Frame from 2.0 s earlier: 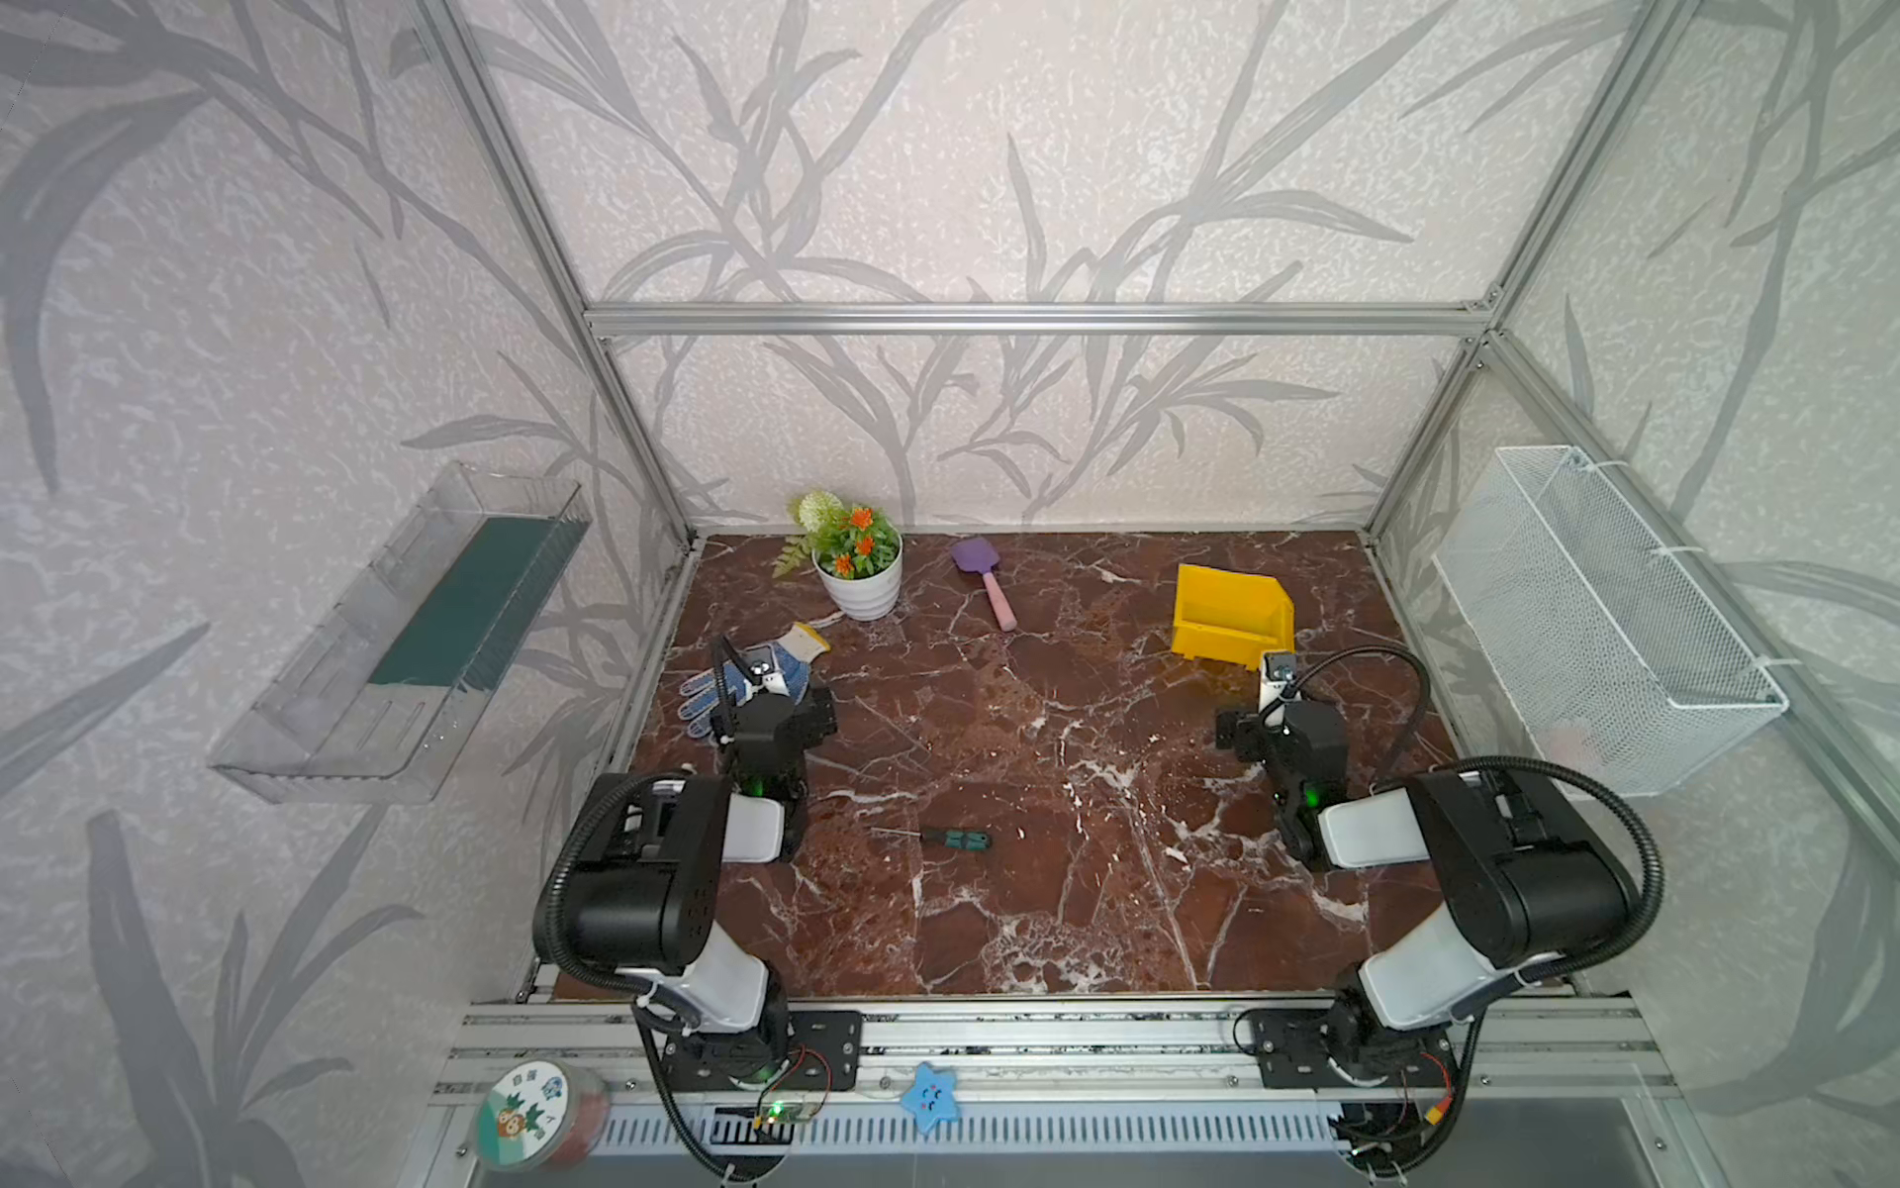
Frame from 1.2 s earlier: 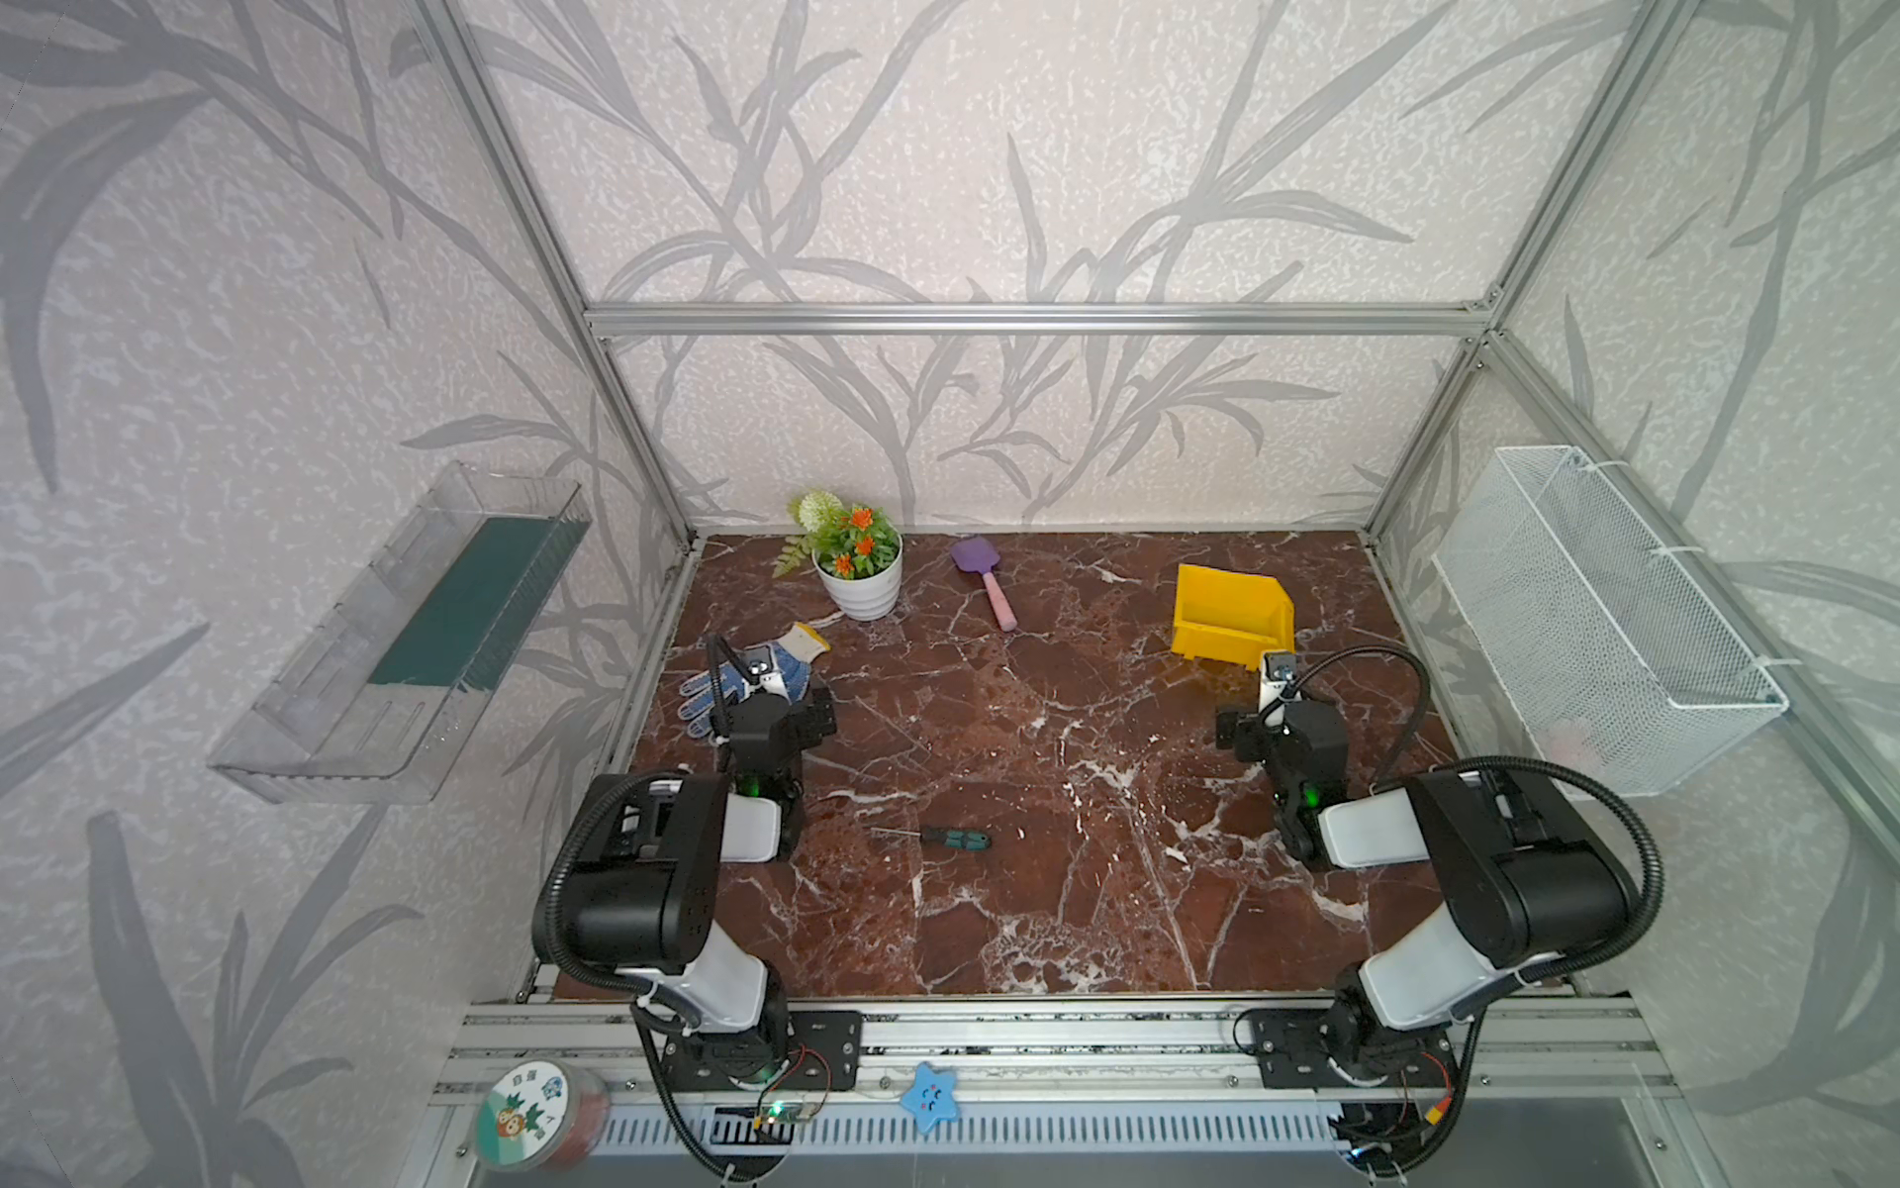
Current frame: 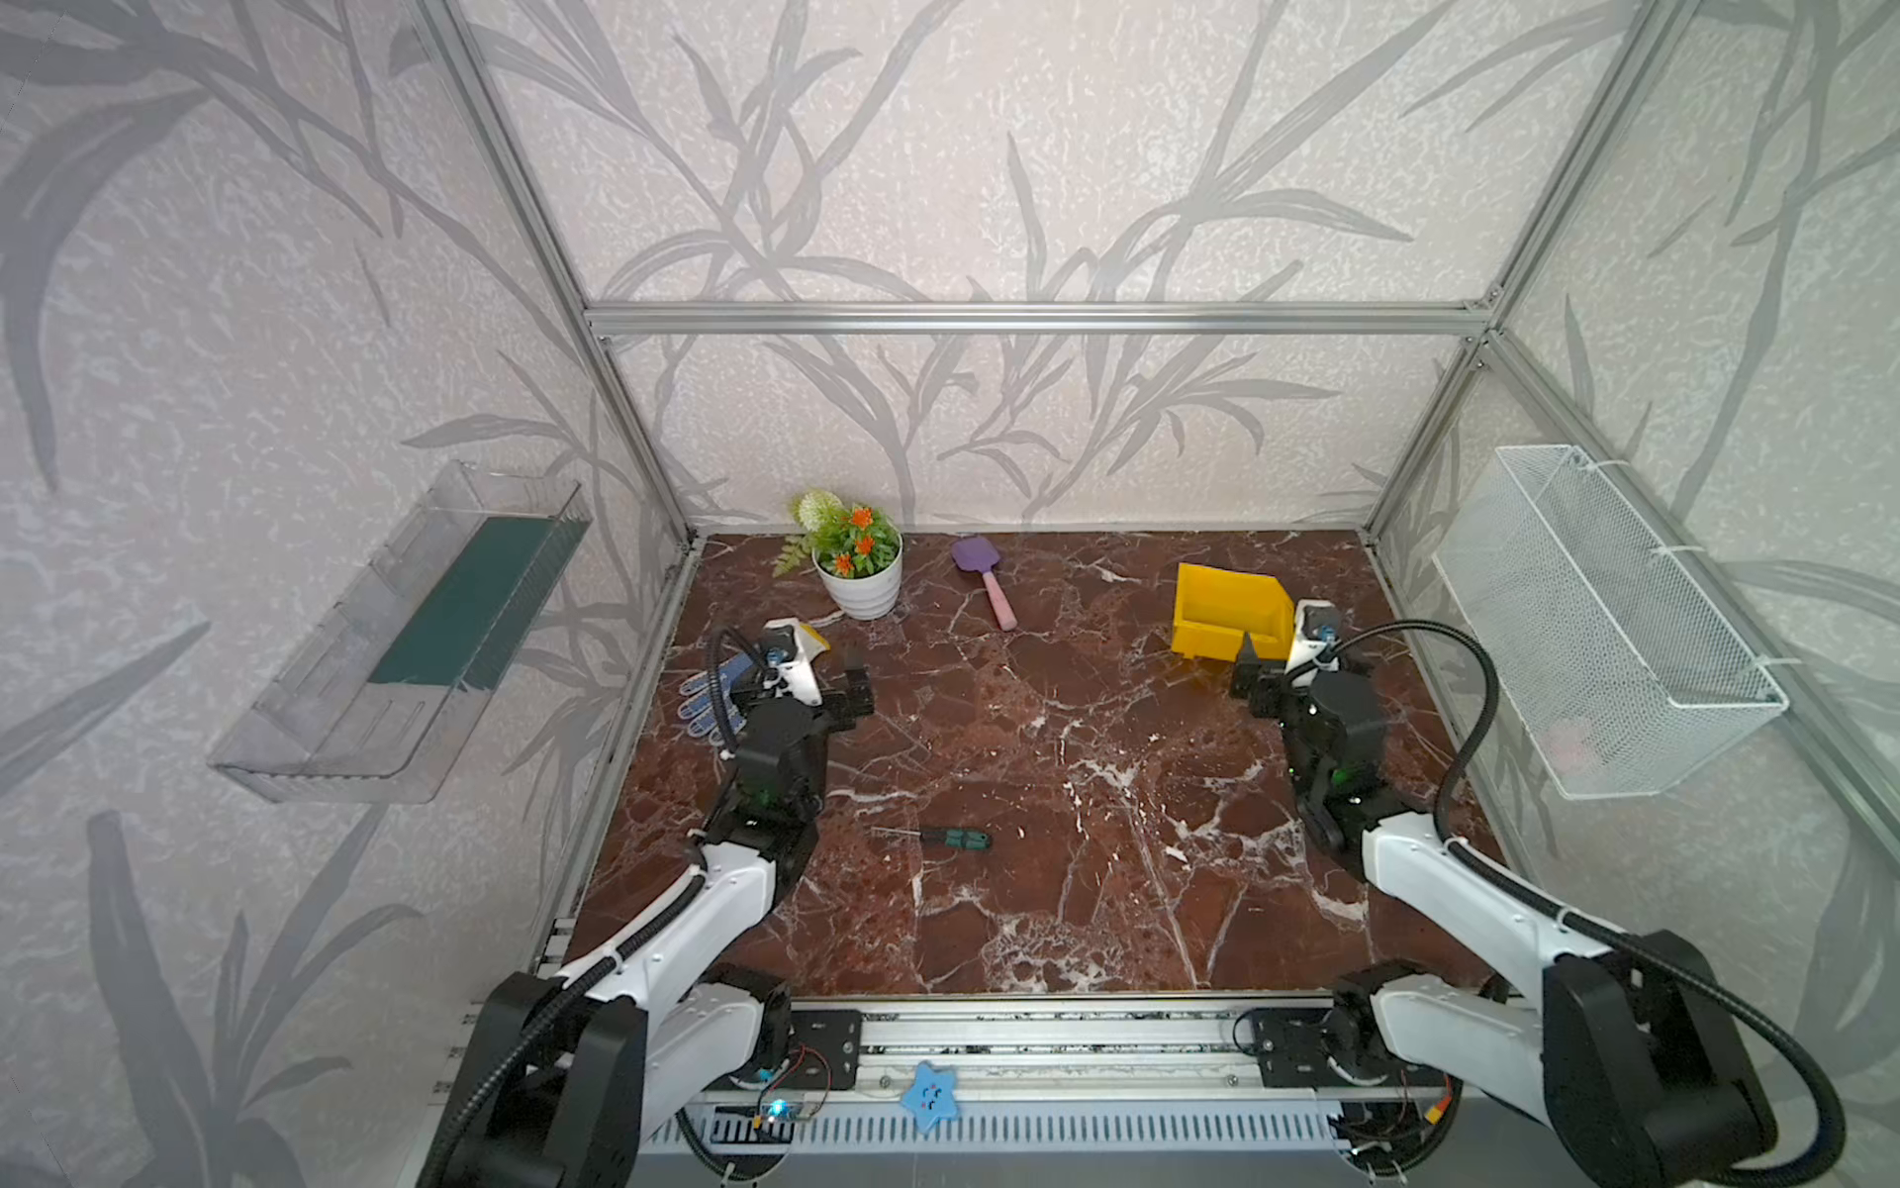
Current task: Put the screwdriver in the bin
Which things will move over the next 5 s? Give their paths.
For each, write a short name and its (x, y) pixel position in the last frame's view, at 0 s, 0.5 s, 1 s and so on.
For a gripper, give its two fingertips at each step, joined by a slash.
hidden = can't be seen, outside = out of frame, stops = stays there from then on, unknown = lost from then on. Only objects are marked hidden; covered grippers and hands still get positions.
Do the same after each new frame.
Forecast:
yellow plastic bin: (1232, 615) (1232, 615) (1230, 619) (1220, 633) (1196, 668) (1164, 665) (1093, 677) stops
left gripper: (772, 698)/(855, 698) (1001, 680)/(1063, 722) (995, 686)/(1061, 718) (957, 701)/(1031, 720) (926, 722)/(1001, 737) (897, 731)/(974, 734) (867, 731)/(935, 734) (831, 728)/(894, 710) (793, 734)/(849, 710) (796, 737)/(849, 713) (828, 729)/(882, 711)
right gripper: (1244, 671)/(1327, 674) (1205, 621)/(1274, 624) (1221, 618)/(1266, 627) (1201, 638)/(1223, 646) (1152, 680)/(1167, 683) (1128, 695)/(1143, 692) (1060, 716)/(1075, 710) (1036, 742)/(1084, 719) (962, 861)/(968, 820) (956, 849)/(959, 829) (1008, 829)/(1012, 813)

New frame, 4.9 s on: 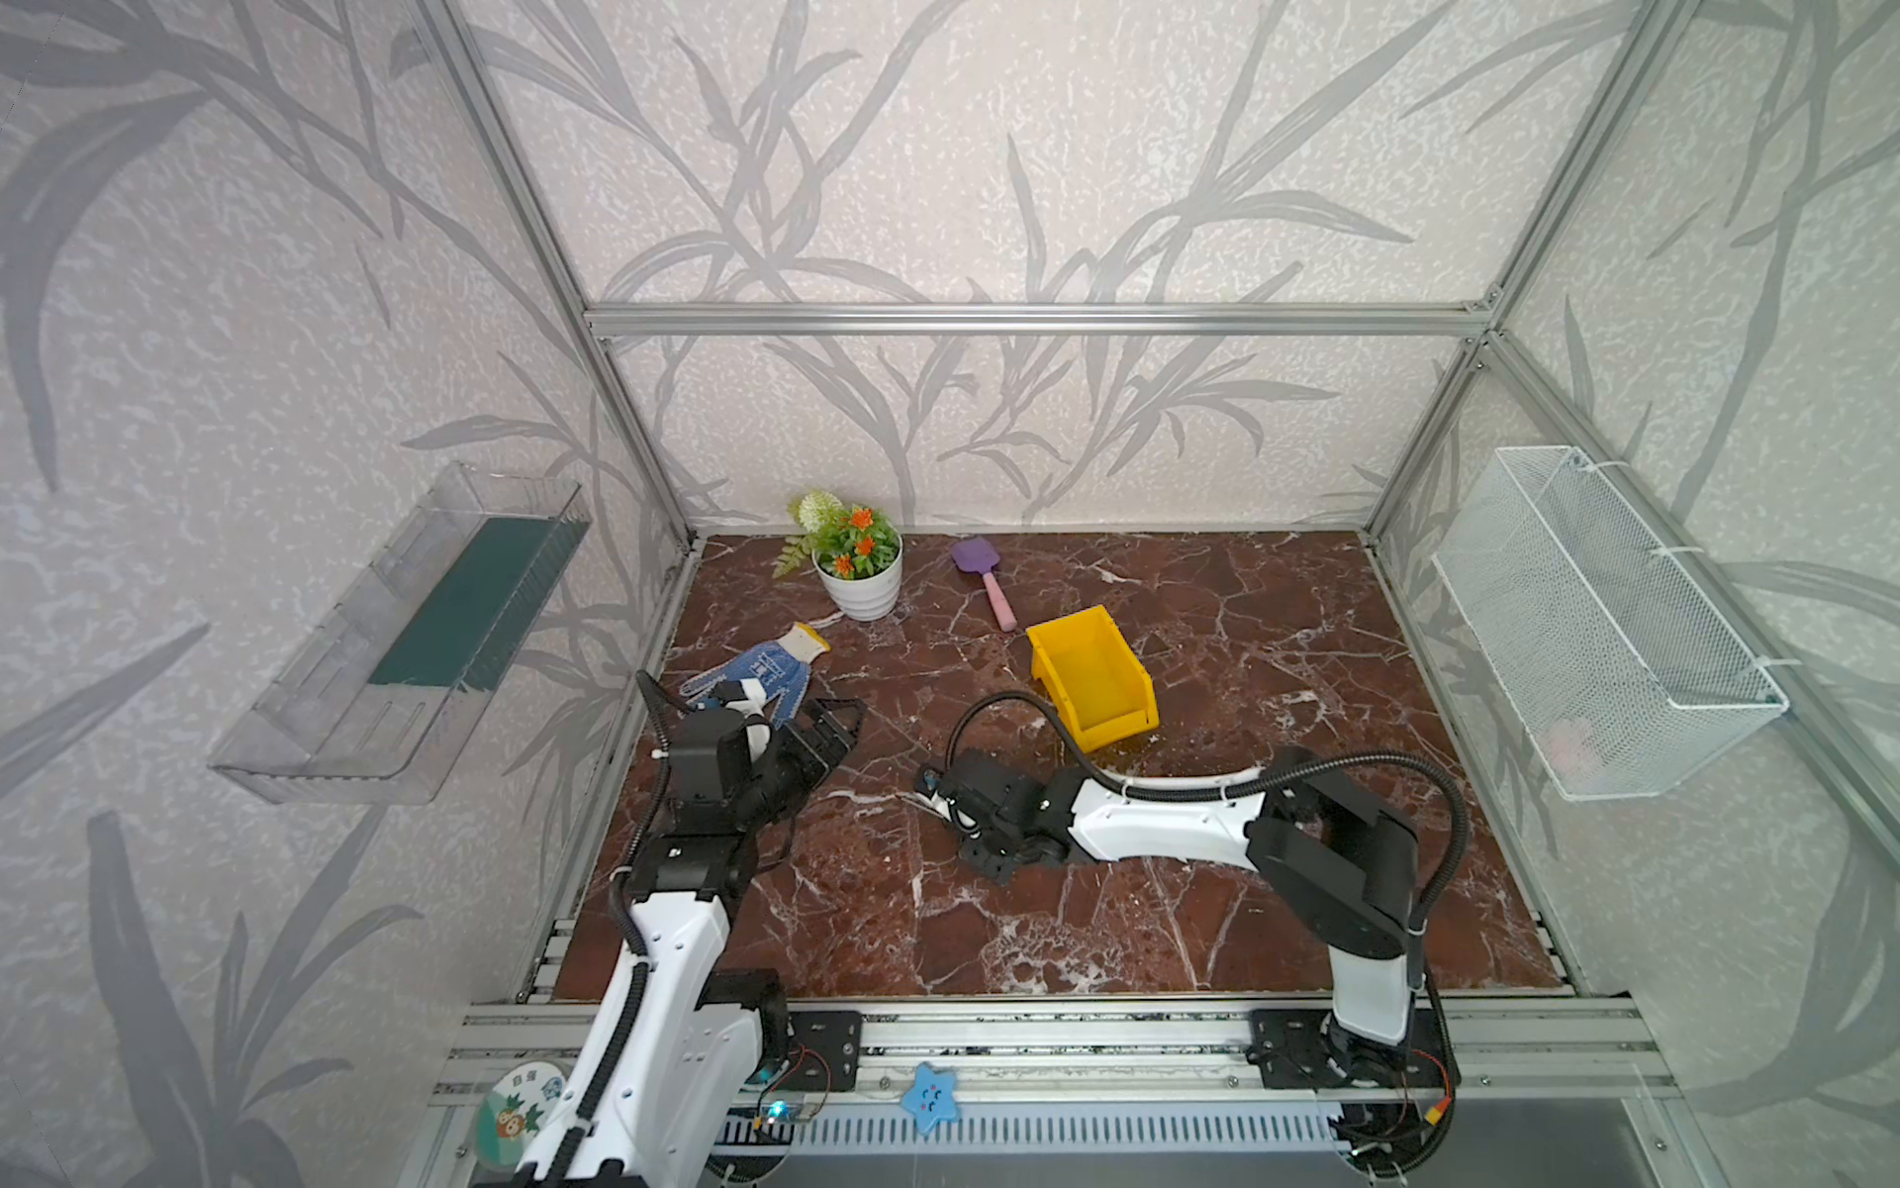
left gripper: (799, 737)/(855, 713) (909, 707)/(957, 706) (982, 693)/(1024, 706) (1001, 692)/(1042, 707) (1001, 692)/(1042, 707) (990, 692)/(1033, 709) (924, 671)/(977, 683) (845, 665)/(911, 672) (778, 679)/(855, 683) (738, 705)/(821, 693) (735, 737)/(820, 721)
right gripper: (977, 861)/(980, 843) (1093, 740)/(1101, 727) (1129, 696)/(1138, 684) (1113, 698)/(1122, 686) (1106, 702)/(1114, 688) (1101, 706)/(1117, 684) (1123, 696)/(1151, 668) (1182, 703)/(1234, 688) (1252, 727)/(1336, 736) (1260, 729)/(1354, 742) (1232, 732)/(1325, 737)

